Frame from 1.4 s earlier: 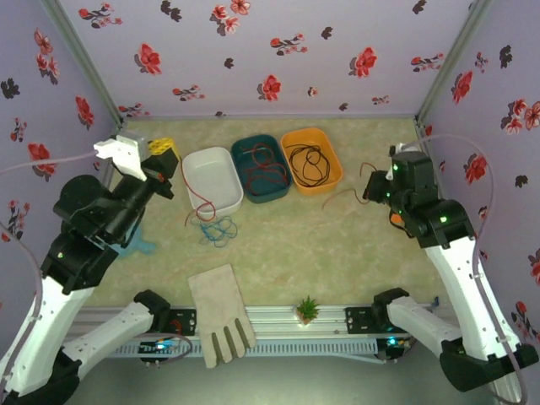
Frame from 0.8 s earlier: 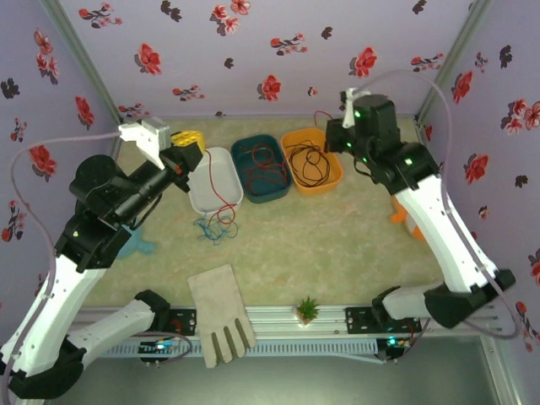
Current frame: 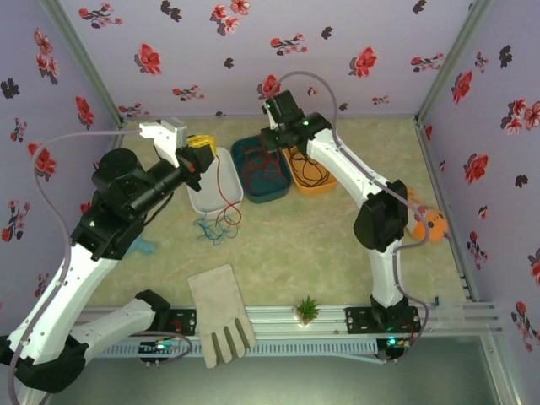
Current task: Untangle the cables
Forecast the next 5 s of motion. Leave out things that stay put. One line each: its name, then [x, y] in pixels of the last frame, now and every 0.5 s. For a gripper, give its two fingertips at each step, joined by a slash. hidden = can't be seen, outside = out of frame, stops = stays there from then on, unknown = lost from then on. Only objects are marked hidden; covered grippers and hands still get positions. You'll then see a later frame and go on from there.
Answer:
red cable: [227, 198] [226, 198] [224, 198] [224, 197] [227, 187] [235, 177] [242, 143] [251, 146] [256, 154] [259, 162] [262, 169]
robot's left gripper: [213, 138]/[213, 138] [214, 139]/[214, 139] [213, 139]/[213, 139] [209, 135]/[209, 135] [215, 125]/[215, 125] [223, 105]/[224, 105] [234, 80]/[234, 80] [246, 83]/[247, 83] [251, 94]/[251, 94] [266, 127]/[266, 127] [264, 144]/[264, 144]
robot's right gripper: [271, 140]/[271, 140] [262, 166]/[263, 166] [257, 170]/[265, 169] [260, 148]/[274, 145] [289, 151]/[318, 148] [349, 155]/[381, 164] [363, 156]/[395, 169] [363, 164]/[394, 178] stops

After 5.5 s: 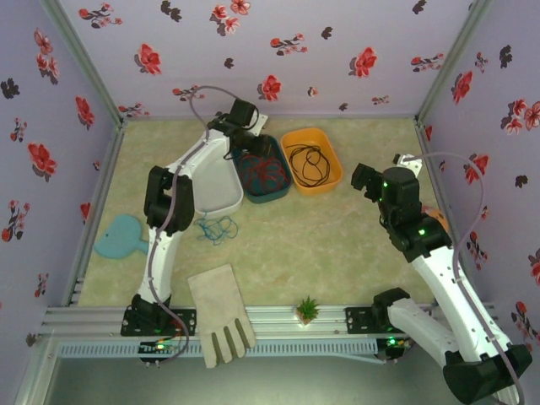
robot's left gripper: [258, 147]/[265, 149] [252, 143]/[269, 148] [224, 138]/[252, 145] [234, 140]/[254, 143] [256, 130]/[270, 131] [260, 136]/[270, 137] [266, 139]/[266, 139] [263, 149]/[264, 149] [263, 154]/[263, 154] [261, 155]/[266, 155] [253, 144]/[271, 147]
robot's right gripper: [366, 168]/[397, 181] [366, 168]/[397, 181] [366, 169]/[398, 182] [354, 173]/[386, 184] stops

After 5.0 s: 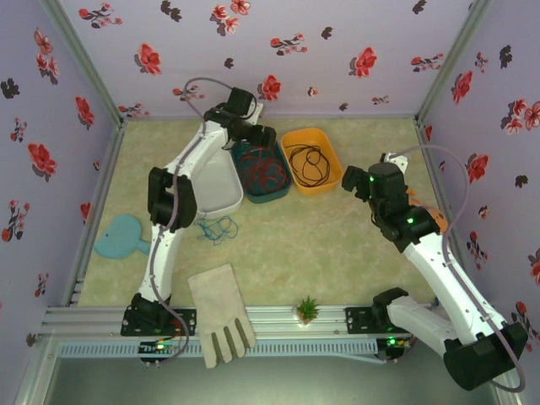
blue cable: [214, 228] [214, 228] [214, 228] [214, 228] [214, 228] [217, 229] [240, 229] [266, 226] [260, 226] [252, 227] [252, 226]
blue cable: [220, 230] [220, 230] [220, 230] [220, 230] [220, 230] [223, 231] [246, 231] [274, 228] [269, 229] [262, 230] [263, 229]
robot's left gripper: [250, 138]/[271, 141] [239, 130]/[266, 135] [211, 133]/[243, 138] [183, 186]/[213, 184] [190, 226]/[210, 222] [217, 230]/[219, 230] [255, 224]/[255, 224] [266, 219]/[266, 219] [245, 226]/[245, 226] [240, 232]/[240, 232] [240, 233]/[240, 233]
robot's right gripper: [354, 171]/[386, 183] [356, 172]/[388, 183] [349, 175]/[383, 183] [306, 183]/[340, 182] [288, 194]/[321, 192] [291, 190]/[323, 191] [304, 192]/[337, 195] [307, 214]/[334, 219] [292, 221]/[309, 223] [277, 223]/[289, 223] [274, 227]/[281, 227]

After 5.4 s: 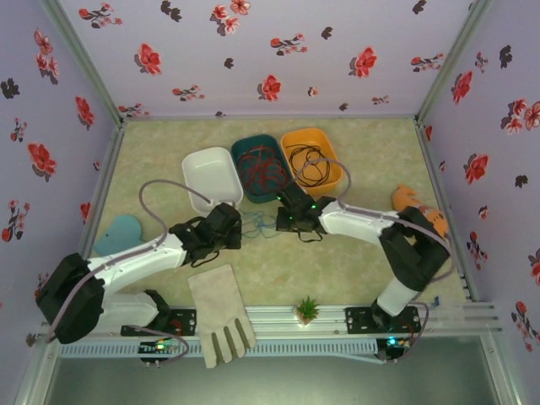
blue cable: [252, 225] [274, 223] [262, 224] [261, 226] [256, 221] [241, 212] [210, 200] [172, 188] [150, 160] [156, 131] [179, 120]
blue cable: [266, 227] [329, 221] [339, 227] [366, 232] [381, 232] [381, 233] [377, 231] [378, 228] [374, 225] [368, 223] [367, 223]
robot's left gripper: [235, 232]/[235, 232] [205, 236]/[206, 236] [175, 235]/[175, 235] [155, 232]/[155, 232] [152, 231]/[152, 231] [133, 220]/[133, 220] [99, 193]/[100, 193] [74, 161]/[74, 161] [104, 127]/[104, 127] [129, 97]/[129, 97] [138, 83]/[139, 83]
robot's right gripper: [285, 221]/[286, 221] [359, 209]/[360, 209] [396, 217]/[397, 217] [416, 223]/[416, 223] [412, 224]/[412, 224] [419, 222]/[420, 222] [419, 226]/[420, 226] [415, 227]/[416, 228] [394, 214]/[395, 214] [382, 205]/[382, 205] [380, 205]/[381, 205]

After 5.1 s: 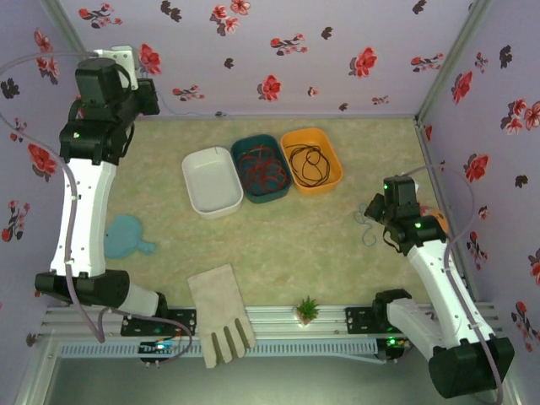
blue cable: [186, 116] [172, 150] [191, 145] [205, 135] [211, 162] [211, 175] [212, 178] [215, 181] [216, 181] [217, 181] hidden
blue cable: [366, 223] [366, 223] [366, 223] [366, 223] [366, 223] [366, 223] [366, 223] [360, 222] [322, 213] [314, 214] [319, 212]
robot's left gripper: [145, 83]/[145, 83] [173, 107]/[173, 107] [175, 93]/[176, 93] [185, 92]/[185, 92] [195, 131]/[195, 131] [204, 157]/[204, 157] [204, 168]/[211, 167] [193, 167]/[221, 166] [183, 153]/[215, 153] [199, 160]/[230, 165] [229, 175]/[253, 184]
robot's right gripper: [380, 205]/[381, 205] [380, 205]/[381, 205] [381, 204]/[381, 205] [381, 204]/[381, 205] [380, 204]/[381, 205] [380, 204]/[381, 205] [378, 202]/[378, 202] [371, 202]/[372, 202] [350, 193]/[351, 193] [327, 185]/[328, 185] [331, 181]/[332, 181]

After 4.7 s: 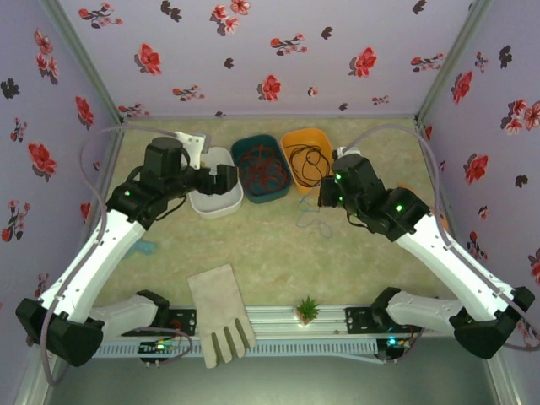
blue cable: [315, 215] [321, 210] [318, 196] [309, 181] [300, 175] [293, 170] [276, 159] [258, 148] [229, 139] [212, 151] [214, 171]
robot's left gripper: [206, 165]/[235, 170] [238, 177]/[259, 188] [261, 178]/[277, 197] [285, 195]/[296, 215] [288, 188]/[288, 188] [258, 162]/[259, 162] [224, 141]/[225, 141] [203, 116]/[204, 116] [195, 97]/[196, 97] [190, 114]/[191, 115] [196, 145]/[197, 145]
robot's right gripper: [326, 183]/[326, 183] [334, 179]/[335, 179] [330, 164]/[331, 164] [322, 157]/[323, 157] [331, 157]/[332, 157] [374, 170]/[374, 170] [395, 187]/[408, 193] [381, 185]/[414, 200] [380, 185]/[412, 200] stops

